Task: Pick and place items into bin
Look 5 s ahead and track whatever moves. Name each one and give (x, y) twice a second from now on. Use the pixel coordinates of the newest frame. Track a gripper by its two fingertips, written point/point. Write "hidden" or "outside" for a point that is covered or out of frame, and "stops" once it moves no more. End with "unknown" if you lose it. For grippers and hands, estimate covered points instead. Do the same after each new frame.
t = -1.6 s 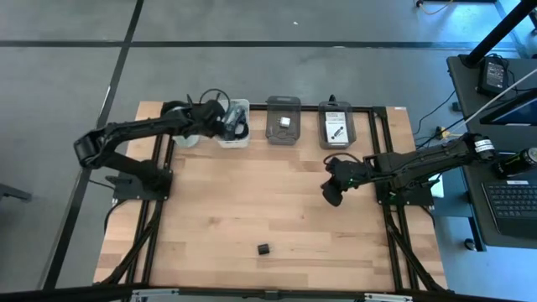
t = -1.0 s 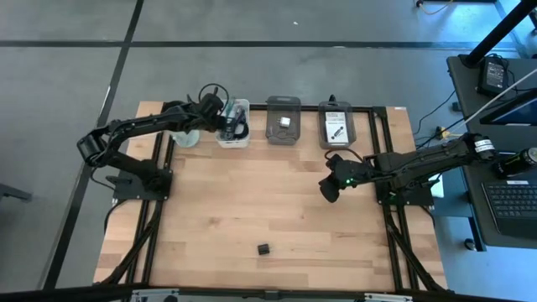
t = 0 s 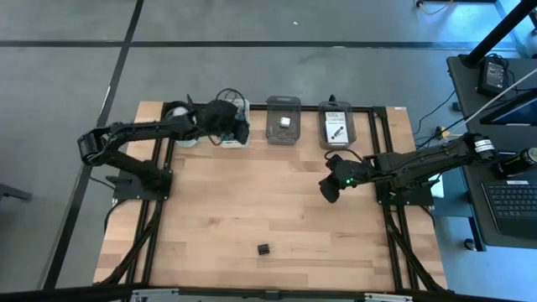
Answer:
small black charger block: (263, 249) (263, 249) (263, 249) hidden hidden hidden hidden hidden (287, 166) (287, 122) hidden
robot's left gripper: (246, 123)/(248, 125) (257, 164)/(257, 164) (244, 199)/(244, 199) (231, 213)/(231, 213) (224, 220)/(224, 220) (225, 220)/(225, 220) (226, 219)/(226, 219) (230, 212)/(230, 212) (243, 194)/(243, 194) (256, 169)/(256, 170) (256, 174)/(256, 174)
robot's right gripper: (319, 184)/(319, 184) (309, 182)/(309, 182) (294, 191)/(295, 182) (278, 222)/(277, 205) (268, 248)/(265, 230) (267, 258)/(265, 243) (268, 251)/(267, 243) (284, 228)/(284, 220) (289, 169)/(292, 163) (282, 121)/(285, 115) (279, 128)/(281, 123)

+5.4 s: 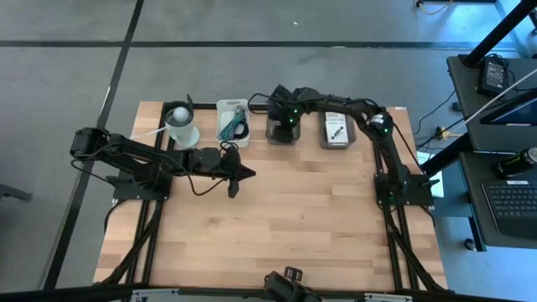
robot's left gripper: (256, 174)/(256, 174) (256, 173)/(256, 173) (256, 172)/(256, 172) (238, 156)/(238, 156) (222, 170)/(222, 170) (205, 168)/(205, 168) (210, 173)/(210, 173) stops
robot's right gripper: (279, 135)/(281, 129) (281, 137)/(284, 127) (285, 120)/(286, 120) (296, 154)/(296, 153) (296, 161)/(297, 161) (296, 162)/(297, 162) (296, 161)/(296, 161) (303, 168)/(303, 168) (303, 177)/(303, 177) (321, 176)/(321, 176) (338, 170)/(338, 170)

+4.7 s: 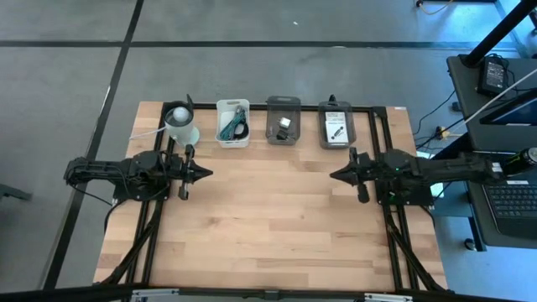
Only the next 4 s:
robot's right gripper: (330, 176)/(330, 176) (342, 167)/(342, 167) (337, 172)/(337, 172) stops

